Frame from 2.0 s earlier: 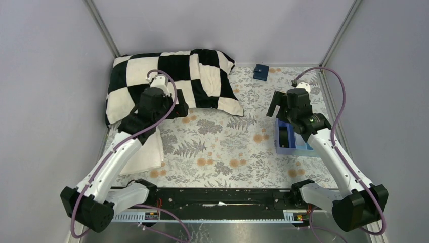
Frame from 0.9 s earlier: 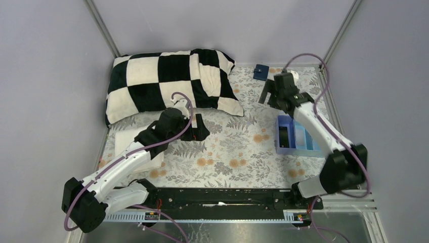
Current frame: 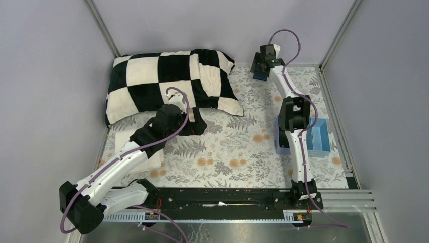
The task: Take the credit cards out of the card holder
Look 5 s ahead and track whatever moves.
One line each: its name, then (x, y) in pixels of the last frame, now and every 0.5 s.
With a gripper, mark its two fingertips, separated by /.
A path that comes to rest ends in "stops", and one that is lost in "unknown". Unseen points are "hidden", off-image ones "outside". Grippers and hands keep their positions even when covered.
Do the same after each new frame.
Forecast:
blue card holder: (261, 72) (261, 72) (261, 72) (258, 72) (257, 76) (259, 108) (242, 138) (228, 153) (227, 153) stops
robot's left gripper: (189, 124)/(207, 125) (185, 125)/(204, 126) (185, 126)/(204, 127) (184, 126)/(203, 127) (184, 126)/(203, 126) (183, 124)/(202, 125) (186, 128)/(205, 126) (197, 141)/(214, 139) (209, 153)/(224, 153) (217, 151)/(226, 151) (220, 148)/(228, 149)
robot's right gripper: (255, 67)/(271, 71) (253, 68)/(269, 73) (259, 67)/(272, 74) (260, 69)/(265, 72) (262, 75)/(262, 75) (265, 107)/(265, 107) (251, 141)/(251, 141) (232, 153)/(236, 154) (231, 149)/(237, 151) (231, 152)/(236, 154) (228, 153)/(231, 155)

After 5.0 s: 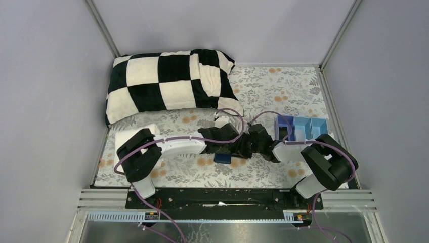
robot's left gripper: (220, 149)/(228, 149) (221, 146)/(226, 147) (221, 147)/(227, 148) (218, 150)/(224, 152) (216, 149)/(223, 152) (216, 152)/(220, 154) (218, 152)/(218, 152) (226, 136)/(226, 136) (210, 134)/(210, 134) (196, 149)/(196, 149) (197, 148)/(197, 148)
robot's right gripper: (228, 153)/(232, 155) (227, 153)/(231, 155) (227, 153)/(231, 155) (227, 153)/(231, 155) (226, 152)/(230, 154) (226, 152)/(230, 154) (228, 152)/(231, 154) (239, 139)/(246, 141) (238, 142)/(244, 145) (232, 146)/(236, 148) (233, 144)/(237, 146)

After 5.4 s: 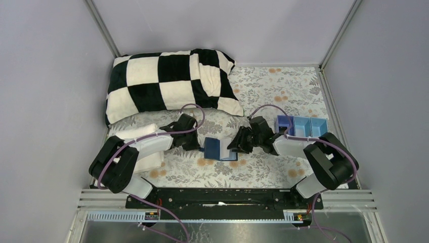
robot's left gripper: (200, 149)/(200, 149) (202, 150)/(202, 150) (197, 152)/(206, 151) (194, 134)/(206, 132) (206, 138)/(217, 135) (213, 140)/(222, 138) (211, 146)/(213, 146) stops
robot's right gripper: (227, 147)/(232, 149) (222, 147)/(228, 150) (215, 146)/(219, 148) (213, 151)/(217, 152) (220, 142)/(228, 143) (236, 149)/(237, 149) (234, 150)/(234, 150) (231, 148)/(232, 148) (230, 146)/(232, 146) stops

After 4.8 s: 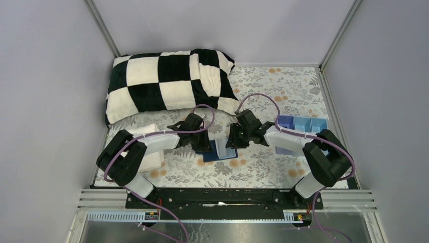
robot's left gripper: (211, 151)/(212, 151) (210, 146)/(212, 146) (208, 153)/(209, 153) (209, 153)/(210, 153) (209, 153)/(210, 153) (209, 151)/(210, 151) (210, 139)/(211, 139) (210, 138)/(211, 138) (211, 139)/(212, 139) stops
robot's right gripper: (226, 146)/(231, 147) (226, 147)/(231, 147) (228, 147)/(233, 147) (224, 148)/(229, 148) (216, 146)/(221, 147) stops

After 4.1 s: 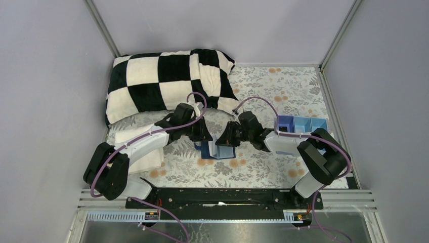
robot's left gripper: (211, 139)/(213, 139) (211, 141)/(212, 140) (209, 141)/(215, 140) (207, 147)/(217, 146) (207, 151)/(220, 151) (206, 151)/(219, 151) (205, 151)/(216, 151) (203, 150)/(212, 150) (200, 148)/(210, 147) (200, 145)/(212, 144) (201, 146)/(215, 145)

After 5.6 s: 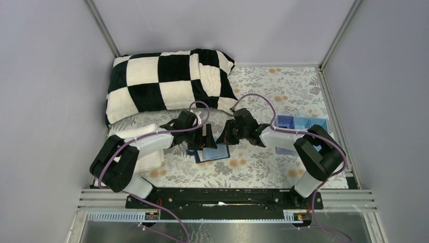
blue card holder: (212, 150) (211, 150) (209, 149) (202, 148) (203, 148) (210, 149) (217, 150) (219, 150) stops
robot's left gripper: (204, 149)/(217, 148) (204, 150)/(216, 149) (201, 148)/(211, 147) (191, 146)/(201, 144) (191, 147)/(196, 146) (204, 148)/(205, 148) (206, 146)/(214, 146) (203, 138)/(212, 137) (206, 149)/(213, 147) stops
robot's right gripper: (216, 142)/(216, 142) (216, 142)/(216, 142) (217, 142)/(220, 142) (218, 141)/(222, 142) (209, 146)/(212, 146) (219, 147)/(219, 147) (225, 145)/(228, 145) (225, 144)/(230, 144) (224, 146)/(228, 146) (223, 146)/(227, 146) (227, 142)/(232, 143)

